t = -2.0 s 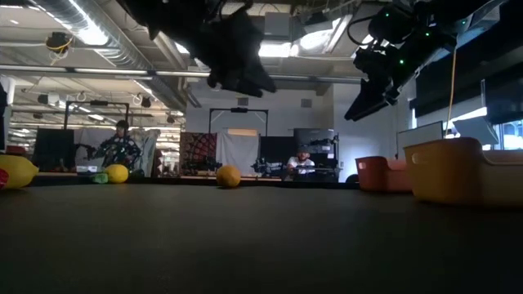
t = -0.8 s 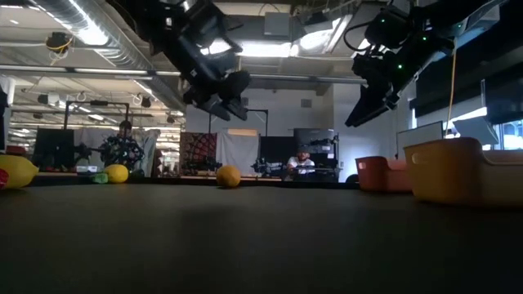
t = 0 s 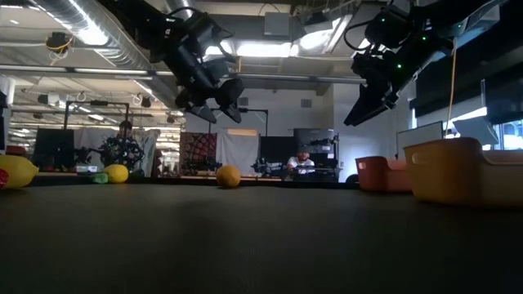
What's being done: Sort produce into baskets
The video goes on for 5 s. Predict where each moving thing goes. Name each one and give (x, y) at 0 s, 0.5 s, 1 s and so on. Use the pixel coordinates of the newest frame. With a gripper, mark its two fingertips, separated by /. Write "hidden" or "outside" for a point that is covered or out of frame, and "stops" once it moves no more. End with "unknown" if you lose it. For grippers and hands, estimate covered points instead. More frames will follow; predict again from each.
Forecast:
orange: (228, 176) (228, 176) (228, 176) (228, 176) (228, 177) (233, 166) (250, 128) (274, 92) (284, 78) (295, 57) (302, 43)
left gripper: (240, 123)/(216, 123) (234, 145)/(207, 145) (235, 158)/(210, 158) (237, 170)/(214, 171) (235, 175)/(218, 177) (236, 165)/(225, 166) (251, 126)/(240, 130) (273, 88)/(261, 96) (284, 73)/(272, 82) (293, 51)/(282, 63) (297, 36)/(288, 51)
right gripper: (344, 123)/(354, 125) (344, 123)/(354, 125) (344, 123)/(354, 125) (344, 123)/(354, 125) (344, 123)/(354, 125) (344, 123)/(354, 125) (342, 117)/(350, 122) (333, 91)/(335, 104) (320, 53)/(315, 80) (307, 43)/(305, 73) (303, 26)/(301, 54)

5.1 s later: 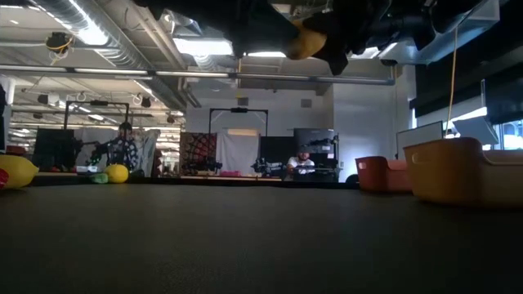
orange: (303, 40) (302, 40) (338, 27) (433, 10) hidden hidden hidden hidden hidden hidden hidden
left gripper: (298, 33)/(289, 49) (299, 33)/(286, 49) (275, 44)/(271, 60) stops
right gripper: (302, 23)/(301, 51) (303, 22)/(301, 50) (340, 8)/(333, 38) (441, 0)/(421, 26) outside outside outside outside outside outside outside

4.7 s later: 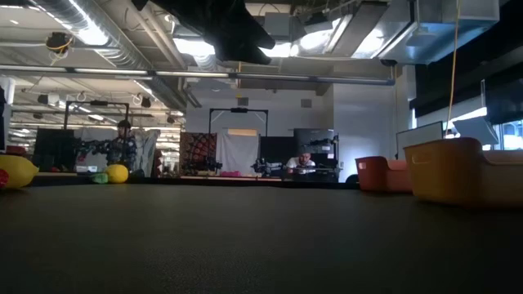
left gripper: (275, 45)/(270, 62) (275, 45)/(270, 62) (275, 45)/(270, 62) (272, 48)/(268, 65) (241, 79)/(238, 96) (176, 107)/(175, 117) (105, 132)/(106, 136) (44, 154)/(47, 152) (24, 163)/(31, 160) (8, 172)/(17, 168) (6, 179)/(16, 174)
right gripper: outside outside outside (409, 66)/(425, 77) (352, 42)/(358, 63) (331, 47)/(336, 68) (322, 60)/(328, 78) (315, 71)/(322, 87) stops

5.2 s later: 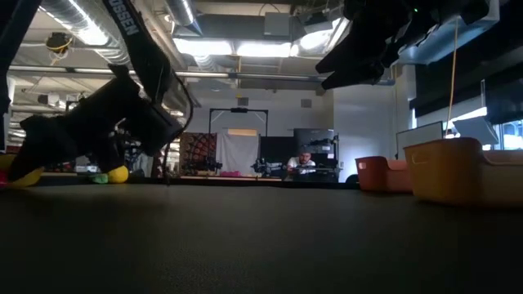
yellow lemon: (17, 170) (99, 143) (178, 98) (247, 42) (270, 16) (279, 5) (311, 3) (343, 2) hidden hidden hidden
left gripper: (10, 180)/(20, 174) (101, 145)/(105, 142) (183, 91)/(175, 100) (253, 29)/(240, 47) (271, 8)/(261, 23) (277, 0)/(269, 12) (264, 0)/(261, 16) (253, 0)/(255, 20) stops
right gripper: (315, 70)/(321, 87) (315, 69)/(321, 87) (312, 58)/(318, 82) (297, 42)/(306, 69) (281, 14)/(288, 42) (273, 4)/(280, 29) (310, 2)/(309, 24) (347, 0)/(339, 20) outside outside outside

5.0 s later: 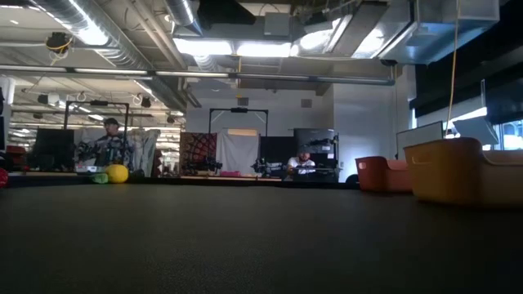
red strawberry: (2, 178) (2, 178) (2, 178) (2, 178) (2, 178) (2, 178) (2, 178) (2, 178) (39, 165) (85, 148) (207, 71)
left gripper: (253, 0)/(255, 20) (253, 0)/(255, 20) (253, 0)/(255, 20) (253, 0)/(257, 22) (183, 51)/(186, 67) (99, 105)/(103, 112) (43, 153)/(55, 152) (7, 177)/(15, 172) (36, 167)/(42, 163) (81, 148)/(85, 149) (207, 67)/(203, 75)
right gripper: outside outside outside outside outside (389, 41)/(394, 46) (387, 41)/(393, 46) (387, 41)/(393, 46) (386, 41)/(391, 45) (384, 40)/(389, 45) (365, 19)/(369, 25)

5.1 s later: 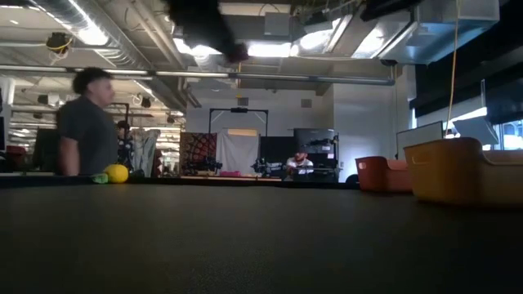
red strawberry: (235, 53) (273, 9) (275, 6) (278, 3) (361, 68) (428, 119) hidden hidden hidden hidden hidden
left gripper: (236, 48)/(230, 57) (274, 2)/(268, 14) (273, 1)/(268, 14) (273, 0)/(269, 14) (267, 0)/(268, 14) (261, 0)/(266, 15) (261, 0)/(266, 15) (263, 0)/(268, 13) (264, 0)/(269, 11) (218, 31)/(223, 44) (181, 56)/(186, 71)
right gripper: (360, 14)/(364, 20) (296, 7)/(302, 22) (286, 4)/(291, 16) (276, 0)/(280, 9) (358, 65)/(364, 72) (432, 126)/(440, 130) (474, 170)/(484, 173) (438, 133)/(447, 140) (401, 96)/(410, 107) (384, 77)/(387, 92) (371, 63)/(369, 81)

